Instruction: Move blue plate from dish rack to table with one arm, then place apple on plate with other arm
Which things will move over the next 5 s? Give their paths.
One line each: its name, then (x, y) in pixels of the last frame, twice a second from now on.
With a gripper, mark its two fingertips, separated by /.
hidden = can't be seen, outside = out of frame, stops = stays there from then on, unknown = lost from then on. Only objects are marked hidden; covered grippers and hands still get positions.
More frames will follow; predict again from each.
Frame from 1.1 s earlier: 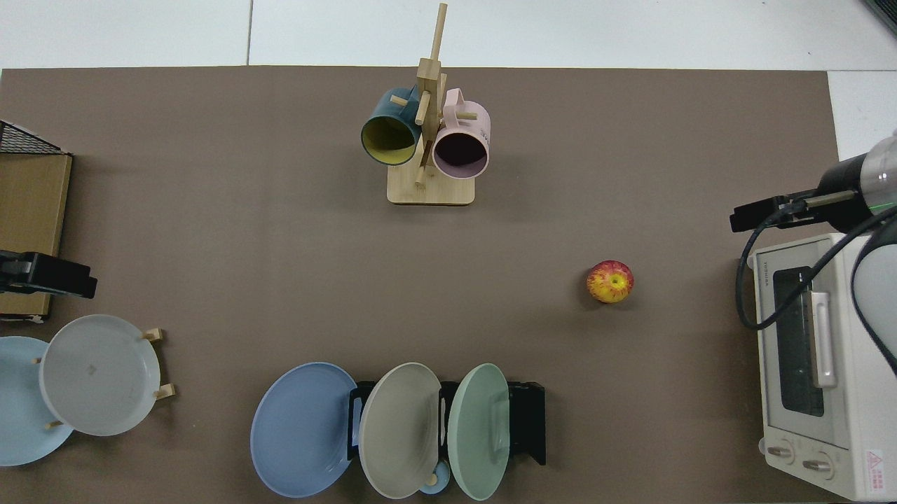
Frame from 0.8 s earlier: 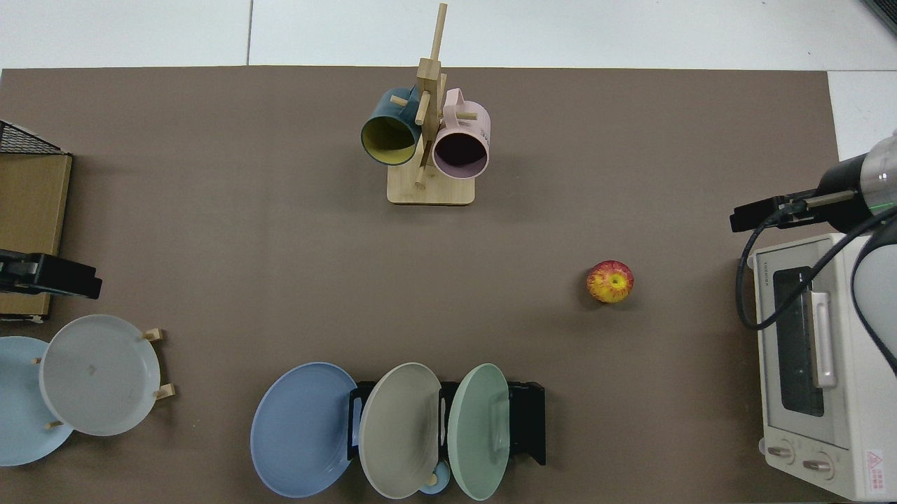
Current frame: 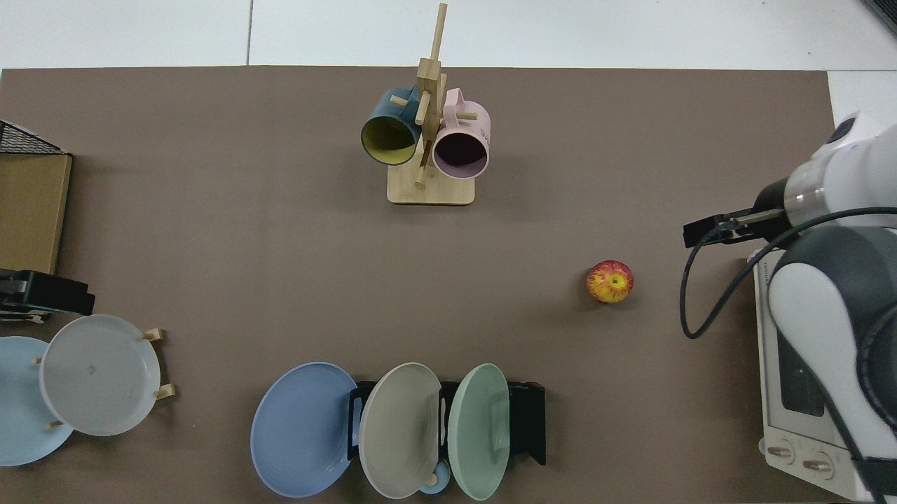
blue plate: (304, 428) (304, 428) (304, 428) (304, 428) (308, 430) (294, 408) (314, 347) (368, 278) (411, 266) (429, 280) (429, 280)
red-yellow apple: (610, 281) (610, 281) (610, 281) (610, 281) (613, 278) (639, 260) (656, 249) (664, 244) (666, 244) (665, 244) (638, 252)
robot's left gripper: (88, 306)/(2, 302) (215, 377)/(135, 369) (268, 417)/(199, 412) (278, 433)/(222, 430) (276, 441)/(267, 440) (261, 429)/(253, 429) (250, 347)/(242, 348) (330, 292)/(325, 294) (378, 279)/(373, 281) (395, 282)/(371, 287) (337, 283)/(297, 284)
robot's right gripper: (752, 231)/(688, 241) (668, 257)/(612, 263) (647, 277)/(596, 284) (631, 281)/(583, 286) (624, 281)/(587, 285) (652, 263)/(609, 268) (678, 247)/(630, 252) (684, 247)/(635, 251) (683, 248)/(635, 252) (683, 248)/(635, 253) (655, 254)/(609, 260)

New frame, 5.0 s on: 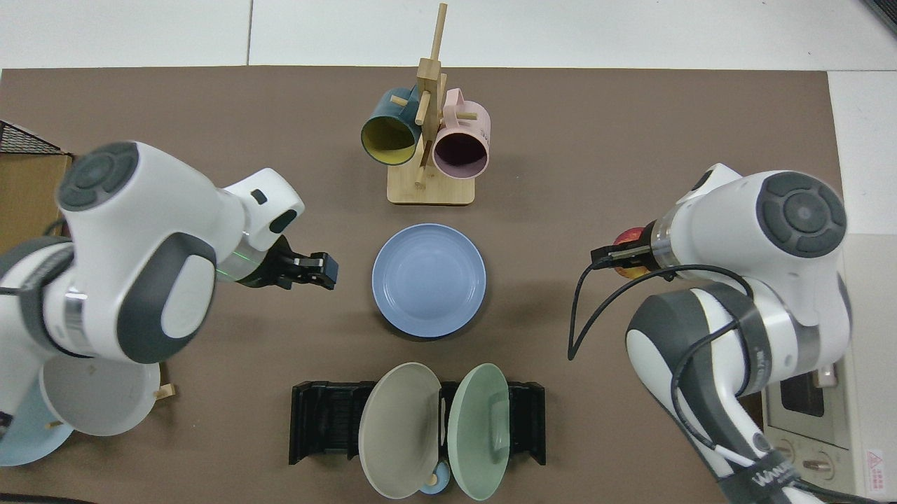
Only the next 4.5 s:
red-yellow apple: (638, 252) (544, 269) hidden hidden hidden (432, 301) stops
robot's left gripper: (337, 283)/(297, 284) (247, 264)/(174, 258) (163, 276)/(81, 269) (156, 273)/(74, 267) (157, 272)/(75, 265) (160, 272)/(80, 264) (157, 272)/(76, 264) (155, 272)/(74, 264) stops
robot's right gripper: (655, 254)/(609, 260) (564, 268)/(520, 271) (476, 296)/(433, 294) (454, 306)/(415, 303) (454, 304)/(414, 300) (459, 284)/(407, 278) (571, 215)/(511, 217) (730, 186)/(667, 199) (784, 207)/(716, 221) (778, 217)/(710, 231)

